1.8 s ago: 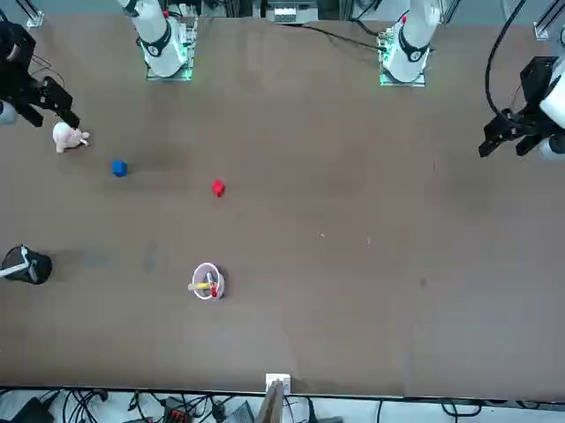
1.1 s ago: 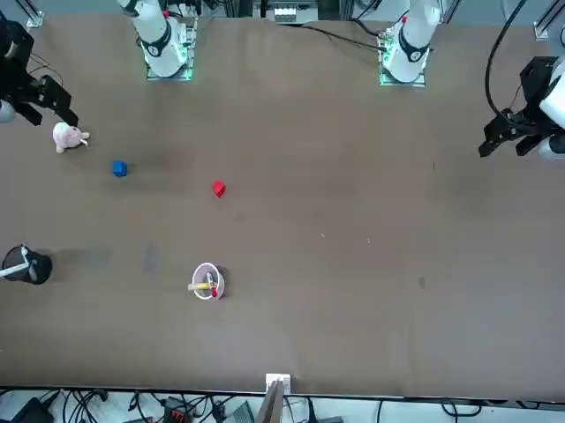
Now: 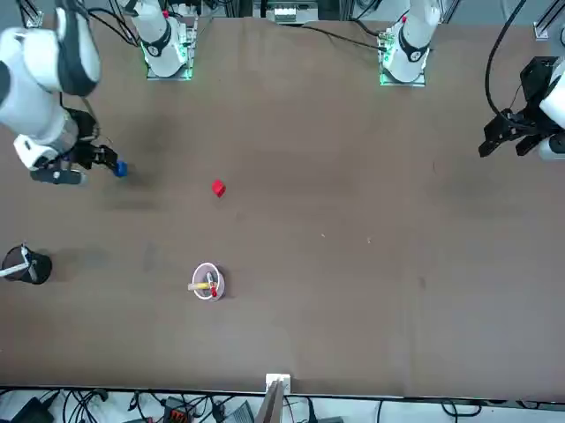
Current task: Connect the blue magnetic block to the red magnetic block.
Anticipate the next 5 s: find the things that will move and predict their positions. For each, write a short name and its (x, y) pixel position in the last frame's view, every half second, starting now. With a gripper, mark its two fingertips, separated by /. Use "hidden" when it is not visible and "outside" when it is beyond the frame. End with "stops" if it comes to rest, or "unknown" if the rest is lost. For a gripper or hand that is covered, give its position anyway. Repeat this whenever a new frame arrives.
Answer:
blue magnetic block: (119, 168) (119, 168) (119, 168) (119, 168) (119, 168) (119, 168) (119, 169) (117, 173) (112, 194) (114, 208) (120, 213)
left gripper: (117, 169)/(89, 168) (129, 170)/(103, 171) (128, 171)/(104, 172) (128, 171)/(107, 172) (131, 171)/(110, 172) (130, 171)/(112, 171) (127, 170)/(113, 171) (125, 174)/(110, 174) (121, 194)/(105, 195) (122, 208)/(107, 209) (128, 213)/(113, 214)

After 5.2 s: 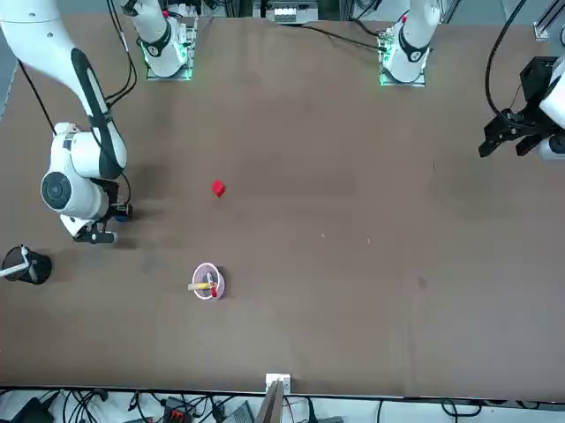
left gripper: (130, 214)/(115, 215) (133, 215)/(114, 216) (146, 213)/(126, 212) (170, 209)/(149, 205) (193, 205)/(173, 197) (215, 198)/(198, 187) (226, 193)/(210, 180) (227, 189)/(211, 176) (226, 191)/(211, 179) stops

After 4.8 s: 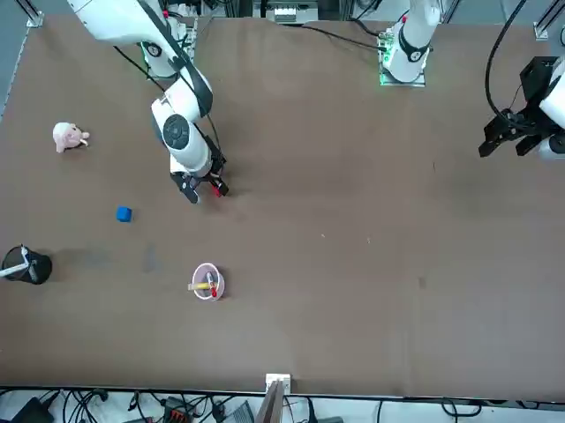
red magnetic block: (218, 188) (218, 188) (218, 188) (217, 188) (211, 192) (188, 208) (163, 218) (137, 226) (137, 223) (137, 220) (138, 217)
left gripper: (225, 194)/(211, 182) (225, 195)/(211, 182) (225, 195)/(212, 183) (223, 193)/(212, 183) (216, 197)/(207, 187) (192, 219)/(188, 202) (165, 229)/(164, 210) (137, 236)/(139, 216) (137, 233)/(140, 213) (138, 230)/(140, 211) (139, 226)/(140, 208)

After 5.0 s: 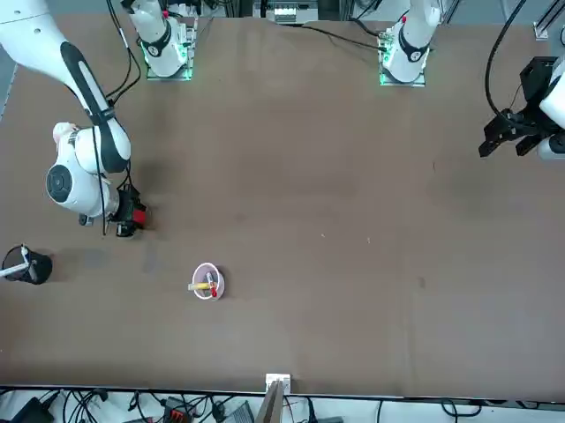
left gripper: (139, 226)/(140, 208) (137, 226)/(139, 207) (136, 226)/(138, 207) (135, 227)/(137, 207) (134, 231)/(136, 205) (132, 232)/(132, 201) (120, 225)/(113, 192) (98, 215)/(82, 188) (87, 203)/(63, 184) (85, 191)/(56, 179) (83, 178)/(48, 175)

